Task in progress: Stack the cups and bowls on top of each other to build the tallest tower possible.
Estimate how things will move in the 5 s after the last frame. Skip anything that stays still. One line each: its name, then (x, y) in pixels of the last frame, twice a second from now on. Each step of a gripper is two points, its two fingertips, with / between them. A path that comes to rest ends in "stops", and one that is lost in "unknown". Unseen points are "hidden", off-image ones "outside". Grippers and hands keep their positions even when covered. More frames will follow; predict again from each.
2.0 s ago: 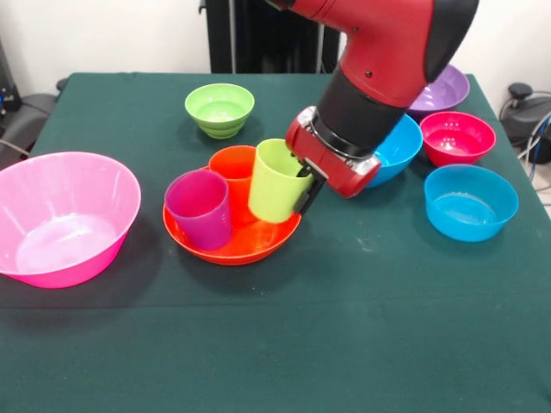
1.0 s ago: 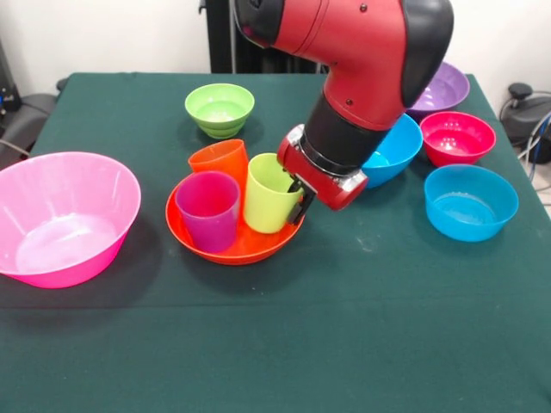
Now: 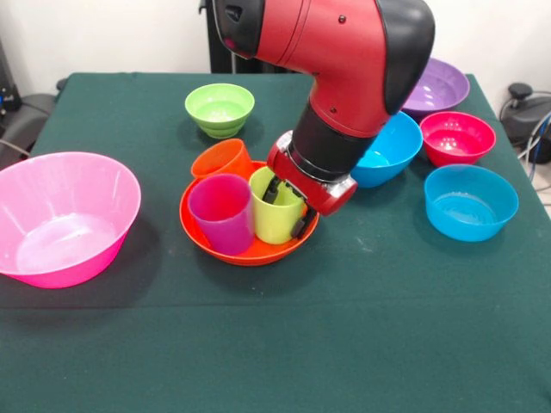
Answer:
lime green cup: (278, 204) (280, 205) (287, 208) stops
magenta cup: (223, 213) (226, 217) (232, 220) stops
orange cup: (228, 174) (230, 176) (235, 179) stops
shallow orange bowl: (250, 213) (253, 216) (258, 219) stops
gripper: (292, 234)/(270, 214) (298, 235)/(275, 214) (310, 234)/(285, 214) (325, 233)/(298, 212) (337, 216)/(309, 197) (344, 186)/(315, 171) (342, 165)/(312, 155) (350, 152)/(319, 144) (345, 127)/(312, 120) (318, 118)/(285, 110) (294, 121)/(262, 113)

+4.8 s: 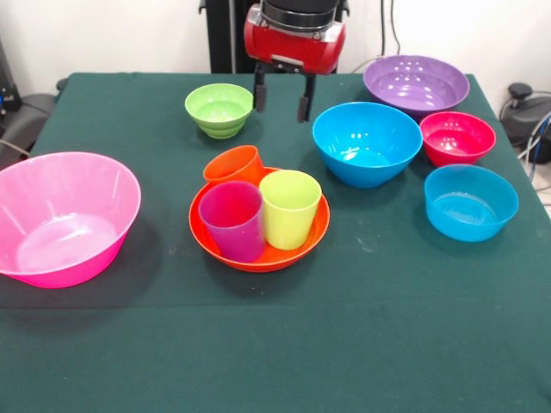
orange cup: (238, 180) (238, 180) (238, 180) (238, 180) (235, 182) (229, 184) stops
gripper: (301, 119)/(269, 111) (286, 127)/(255, 118) (288, 140)/(258, 133) (292, 159)/(263, 154) (280, 168)/(251, 163) (277, 167)/(247, 162) (281, 165)/(249, 160) (281, 159)/(248, 153) (287, 152)/(252, 146) (285, 156)/(252, 151) (280, 159)/(247, 153)

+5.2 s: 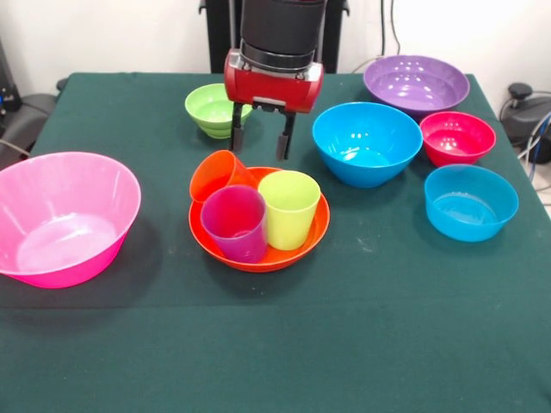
lime green cup: (288, 209) (288, 209) (288, 209) (288, 209) (288, 209) (284, 206) (280, 204) stops
gripper: (278, 158)/(245, 153) (255, 146)/(221, 138) (241, 142)/(206, 135) (262, 160)/(228, 155) (278, 172)/(246, 168) (272, 178)/(239, 174) (265, 178)/(232, 174) (265, 170)/(232, 166) (263, 153)/(229, 150) (258, 152)/(224, 148) (257, 164)/(224, 160)

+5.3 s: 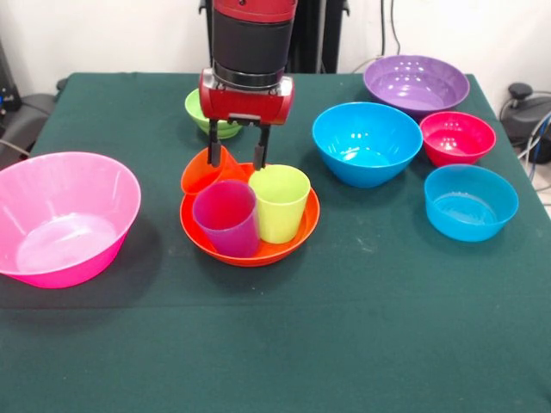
lime green cup: (279, 203) (279, 201) (279, 196) (280, 191) (282, 193) (296, 186) (308, 182) (300, 196) (281, 194) (274, 184) (293, 195)
magenta cup: (227, 218) (229, 218) (232, 218) (233, 218) (232, 218) (236, 215) (240, 212) (241, 213) (240, 215) (235, 215) (245, 213)
orange cup: (218, 180) (218, 180) (218, 179) (219, 179) (227, 178) (243, 175) (257, 173) (248, 177) (224, 179) (220, 180) (228, 178)
gripper: (256, 168)/(224, 165) (259, 170)/(227, 168) (256, 172)/(224, 170) (258, 170)/(228, 168) (273, 165)/(243, 164) (295, 165)/(265, 165) (318, 172)/(289, 173) (304, 182)/(275, 181) (259, 183)/(228, 179) (244, 176)/(211, 170) (256, 177)/(224, 172)

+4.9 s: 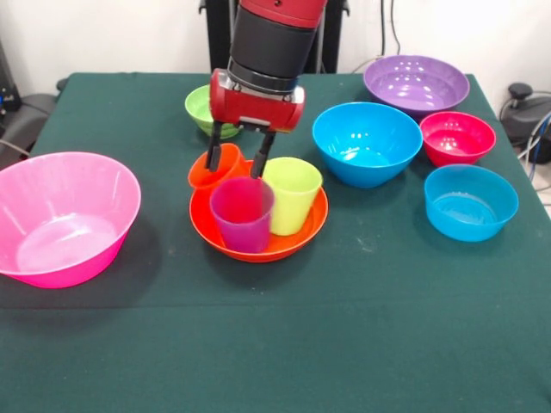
lime green cup: (290, 195) (303, 194) stops
magenta cup: (243, 213) (256, 213) (248, 215) stops
orange cup: (224, 177) (245, 180) stops
gripper: (254, 176)/(222, 171) (274, 182)/(241, 177) (281, 180)/(249, 175) (275, 154)/(242, 149) (260, 132)/(225, 124) (279, 140)/(246, 134) (303, 143)/(270, 139) (310, 146)/(278, 141) (329, 156)/(299, 154) (342, 158)/(313, 156) (332, 159)/(303, 156)

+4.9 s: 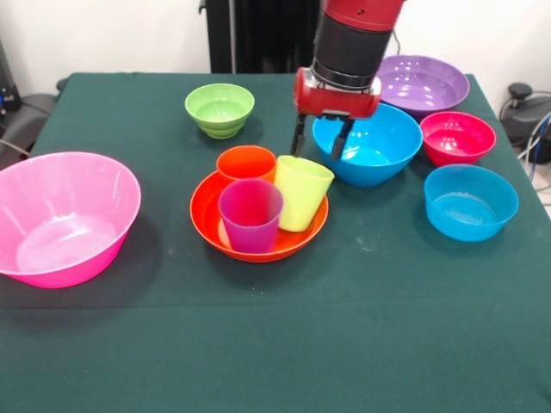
gripper: (334, 158)/(305, 155) (330, 162)/(301, 158) (340, 173)/(311, 170) (350, 176)/(321, 173) (353, 171)/(322, 167) (338, 168)/(305, 162) (334, 184)/(301, 178) (341, 181)/(308, 175) (339, 171)/(306, 163) (328, 163)/(295, 155) (333, 157)/(302, 150)

